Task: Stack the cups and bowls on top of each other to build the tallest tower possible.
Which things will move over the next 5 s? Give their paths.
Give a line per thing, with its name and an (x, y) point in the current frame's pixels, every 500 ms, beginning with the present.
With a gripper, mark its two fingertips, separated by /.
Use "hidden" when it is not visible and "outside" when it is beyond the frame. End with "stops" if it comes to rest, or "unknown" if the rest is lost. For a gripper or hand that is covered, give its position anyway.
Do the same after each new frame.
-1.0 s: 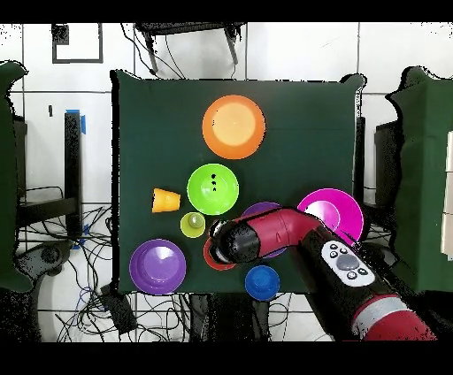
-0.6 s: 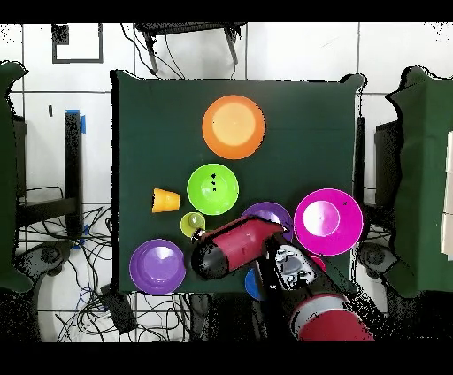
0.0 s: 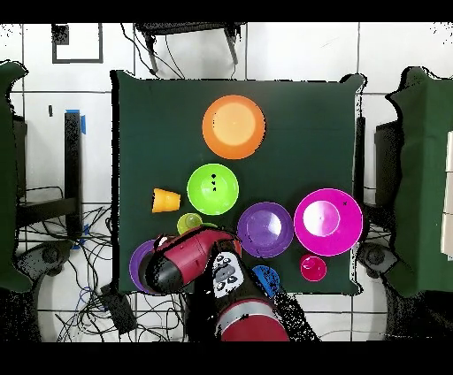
gripper: (181, 239)/(181, 239) (187, 239)/(199, 245) (209, 240)/(220, 247) (212, 243)/(223, 249) (214, 242)/(225, 248) (215, 241)/(226, 247) (227, 237)/(237, 245) (228, 234)/(238, 243) (212, 232)/(223, 240) (198, 236)/(209, 243) (197, 243)/(209, 249)

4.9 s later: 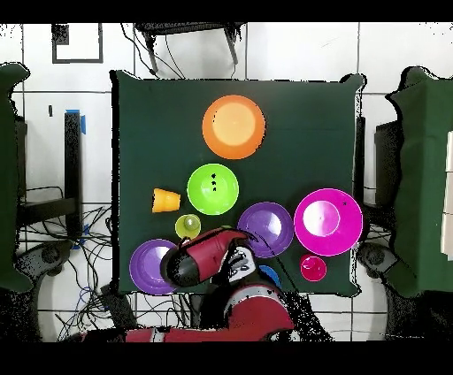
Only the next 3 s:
gripper: (197, 243)/(209, 249) (206, 250)/(218, 255) (214, 249)/(214, 249) (216, 241)/(216, 241) (219, 230)/(219, 230) (213, 220)/(213, 220) (210, 220)/(210, 220)

